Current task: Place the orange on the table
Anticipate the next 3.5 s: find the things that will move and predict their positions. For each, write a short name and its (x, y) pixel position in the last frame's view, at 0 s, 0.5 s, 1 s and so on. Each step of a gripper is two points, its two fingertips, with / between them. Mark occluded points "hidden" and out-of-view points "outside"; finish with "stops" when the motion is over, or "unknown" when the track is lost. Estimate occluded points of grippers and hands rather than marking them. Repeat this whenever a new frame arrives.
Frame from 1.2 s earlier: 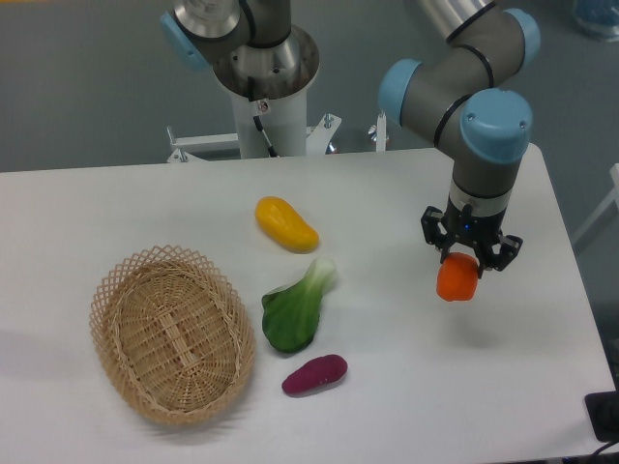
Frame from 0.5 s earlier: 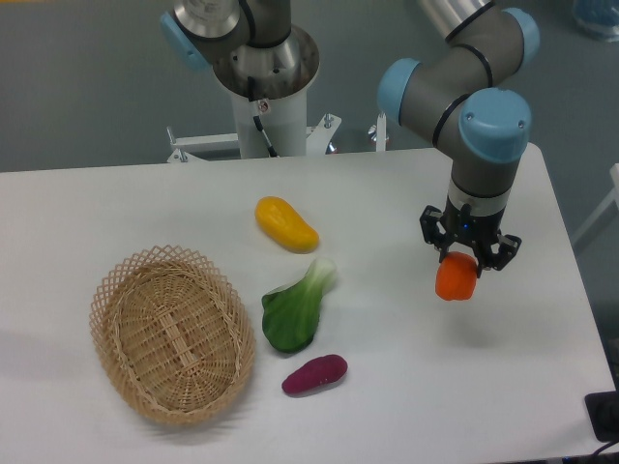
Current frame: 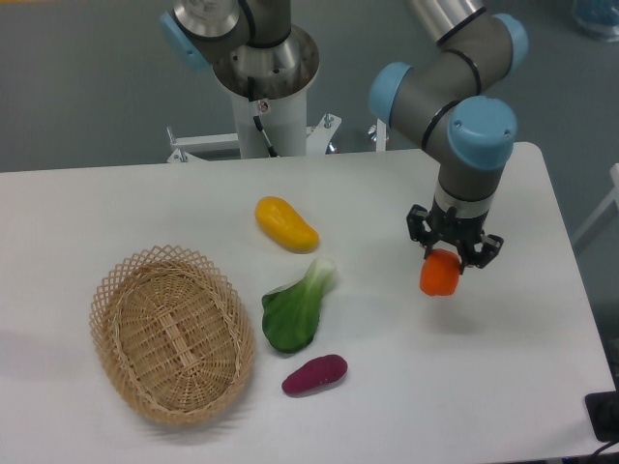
orange fruit: (439, 273) (411, 278) (392, 284) (379, 290) (381, 295) stops
gripper: (452, 267)/(435, 260) (426, 270)/(412, 264) (396, 281)/(383, 273) (402, 287)/(371, 270) (419, 292)/(373, 267) (463, 282)/(411, 263) (498, 273)/(444, 254) (511, 265)/(457, 244)

